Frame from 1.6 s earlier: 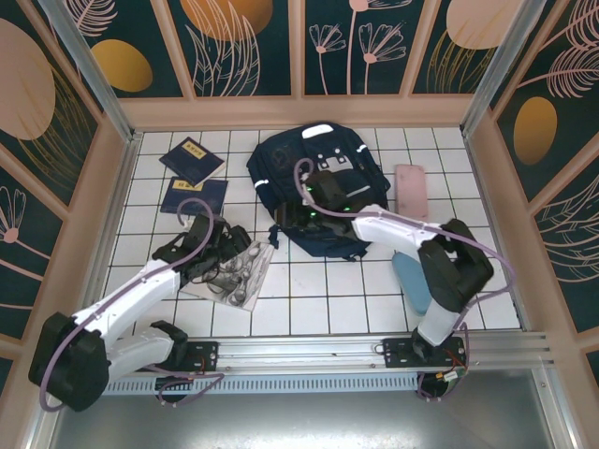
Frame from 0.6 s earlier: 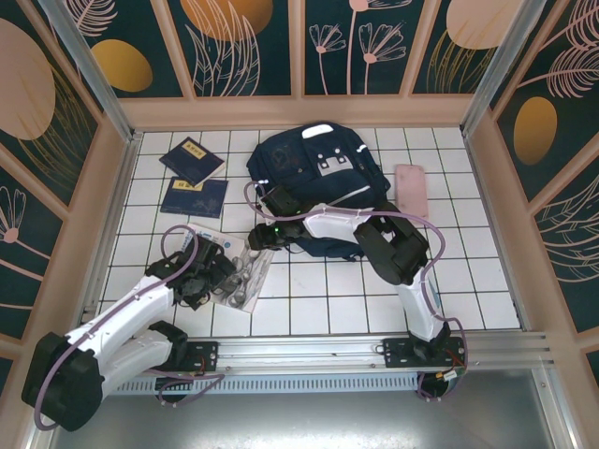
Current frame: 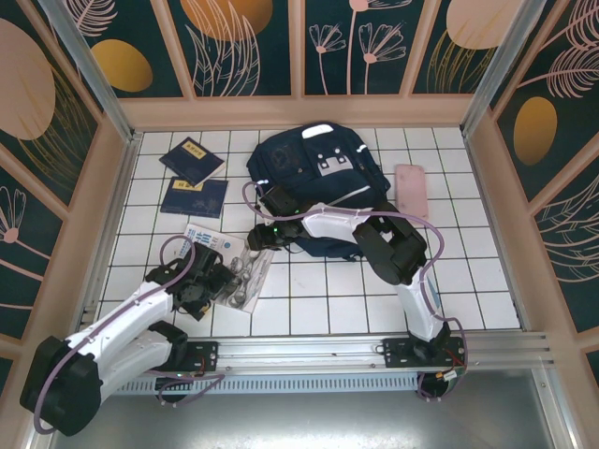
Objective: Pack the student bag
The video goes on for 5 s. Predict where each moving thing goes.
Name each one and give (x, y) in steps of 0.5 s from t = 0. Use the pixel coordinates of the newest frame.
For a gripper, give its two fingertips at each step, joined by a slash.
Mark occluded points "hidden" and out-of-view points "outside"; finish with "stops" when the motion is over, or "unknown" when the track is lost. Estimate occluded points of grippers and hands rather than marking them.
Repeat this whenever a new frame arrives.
white illustrated sketch book: (222, 267) (226, 262) (230, 257) (233, 248) (235, 239) (230, 220) (221, 191) (232, 158) (312, 126) (328, 160) (309, 172)
robot's left gripper: (208, 305)/(228, 280) (214, 297)/(231, 277) (216, 287)/(232, 268) (217, 279)/(231, 259) (228, 245)/(239, 225) (227, 261)/(234, 247) (216, 247)/(219, 243) (228, 179)/(232, 176) (319, 132)/(322, 130) (314, 184)/(316, 182) (309, 182)/(311, 178)
robot's right gripper: (254, 245)/(266, 243) (254, 244)/(266, 243) (255, 240)/(268, 239) (255, 238)/(269, 237) (255, 238)/(269, 237) (255, 237)/(269, 236) (256, 234)/(275, 235) (312, 190)/(331, 199) (363, 182)/(381, 199) (365, 190)/(376, 210) (334, 195)/(338, 219)

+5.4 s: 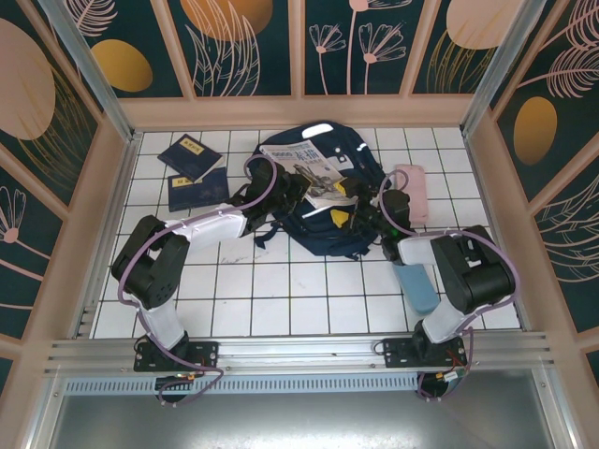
white illustrated sketch book: (308, 173) (306, 172) (306, 170) (361, 158) (415, 166) (438, 181) (438, 185) (439, 187) (428, 189) (394, 192) (370, 193)
robot's left gripper: (306, 186)/(308, 182) (306, 185)/(308, 182) (306, 183)/(307, 180) (296, 187)/(309, 173) (309, 188)/(335, 189) (342, 205)/(361, 216) (337, 208)/(349, 218) (340, 204)/(342, 205) (331, 168)/(332, 169) (331, 163)/(331, 164) (330, 160)/(331, 161)
robot's right gripper: (336, 184)/(332, 209) (331, 184)/(328, 197) (330, 186)/(328, 193) (354, 177)/(354, 180) (428, 168)/(430, 171) (440, 192)/(442, 195) (438, 195)/(440, 199) (439, 196)/(441, 200) (434, 203)/(436, 206) (401, 203)/(402, 206) (377, 202)/(378, 205)

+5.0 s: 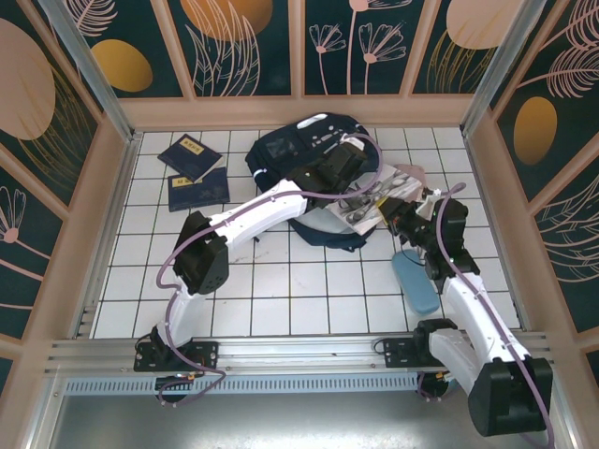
navy backpack: (316, 179) (316, 179) (316, 179) (315, 178) (313, 176) (311, 176) (310, 181) (307, 193) (302, 196) stops
white illustrated sketch book: (370, 193) (353, 187) hidden hidden hidden hidden hidden (311, 181) hidden hidden hidden
robot's left gripper: (331, 160)/(331, 161) (329, 153)/(329, 153) (329, 154)/(329, 155) (324, 156)/(325, 156) (322, 157)/(323, 158) (323, 157)/(323, 157) (320, 160)/(321, 161) (306, 163)/(306, 163) (274, 171)/(306, 179) (204, 177)/(234, 166) (209, 186)/(236, 174)
robot's right gripper: (377, 202)/(378, 205) (360, 192)/(361, 195) (342, 184)/(343, 186) (331, 169)/(332, 172) (327, 166)/(328, 168) (328, 169)/(329, 171) (333, 172)/(340, 188) (358, 194)/(368, 213) (371, 191)/(386, 208) (351, 196)/(370, 212) (349, 193)/(368, 209)

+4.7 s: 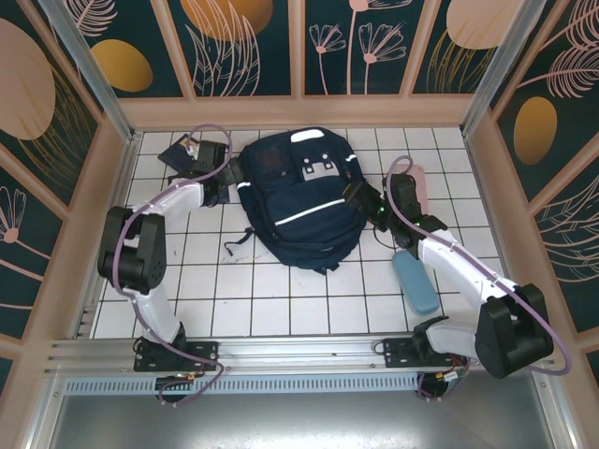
navy book with yellow label: (198, 189) (198, 189) (199, 201) (202, 241) (203, 256) (208, 258) (214, 258) (220, 258) stops
robot's left gripper: (204, 181)/(232, 169) (213, 191)/(239, 179) (213, 213)/(238, 199) (206, 257)/(229, 238) (198, 264)/(223, 245) (188, 225)/(214, 206) (201, 240)/(224, 225) (225, 243)/(245, 231) (184, 255)/(205, 237) (188, 268)/(206, 252) (201, 264)/(214, 251)
robot's right gripper: (349, 193)/(369, 208) (348, 193)/(367, 209) (348, 192)/(367, 208) (345, 192)/(364, 207) (332, 197)/(352, 210) (301, 202)/(323, 209) (300, 202)/(322, 210) (283, 210)/(303, 213) (237, 232)/(250, 231) (231, 232)/(241, 231) (234, 235)/(241, 234)

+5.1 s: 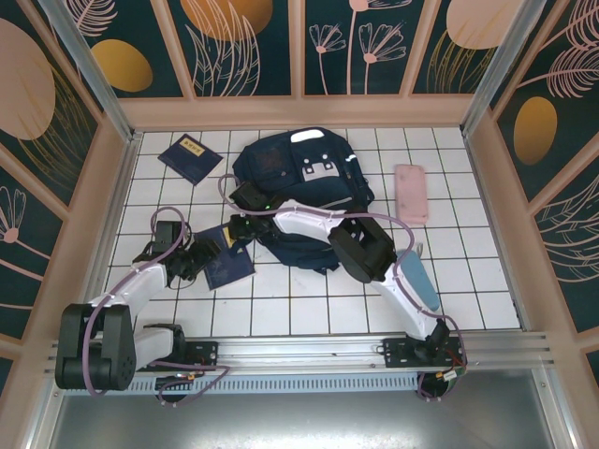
navy book with yellow label: (224, 255) (229, 243) (224, 244) (230, 211) (236, 179) (241, 152) (239, 151) (270, 156) (356, 157) (397, 174) (399, 182)
robot's left gripper: (203, 264)/(216, 251) (216, 241)/(225, 229) (209, 242)/(211, 240) (179, 204)/(181, 202) (220, 167)/(221, 165) (227, 150)/(227, 149) (224, 150)/(224, 148) (226, 167)/(232, 150) (275, 190)/(297, 187) (315, 215)/(336, 230) (313, 216)/(319, 223)
robot's right gripper: (234, 234)/(242, 233) (233, 231)/(242, 231) (232, 233)/(243, 233) (247, 202)/(268, 205) (277, 186)/(292, 203) (269, 166)/(273, 188) (256, 163)/(256, 174) (273, 171)/(273, 173) (362, 163)/(364, 164) (402, 189)/(403, 191) (401, 195)/(403, 197)

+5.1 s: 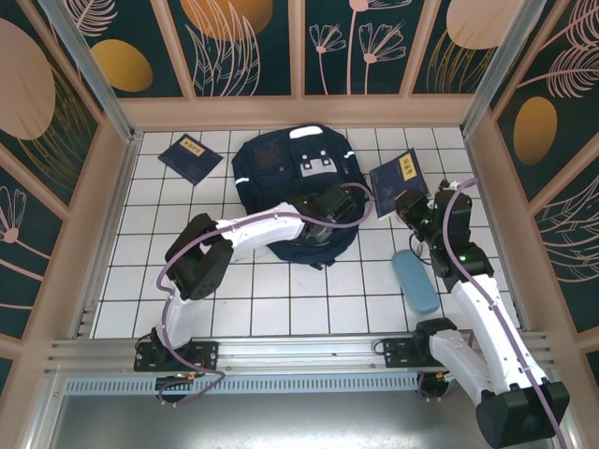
navy book with yellow label: (399, 183) (390, 202) (356, 222) (332, 206) hidden hidden hidden hidden hidden hidden hidden
robot's left gripper: (314, 214)/(318, 218) (312, 187)/(313, 188) (312, 182)/(313, 182) (314, 175)/(315, 175) (313, 170)/(314, 170) (310, 168)/(312, 169) (294, 151)/(319, 158) (233, 153)/(263, 150) (201, 153)/(224, 140) (202, 157)/(224, 144) (205, 169)/(228, 156)
robot's right gripper: (401, 196)/(403, 198) (395, 214)/(396, 215) (365, 231)/(366, 233) (340, 214)/(341, 216) (321, 185)/(323, 190) (322, 185)/(329, 204) (346, 208)/(356, 225) (388, 210)/(402, 226) (371, 199)/(394, 218) (369, 197)/(391, 216) (371, 192)/(393, 211)

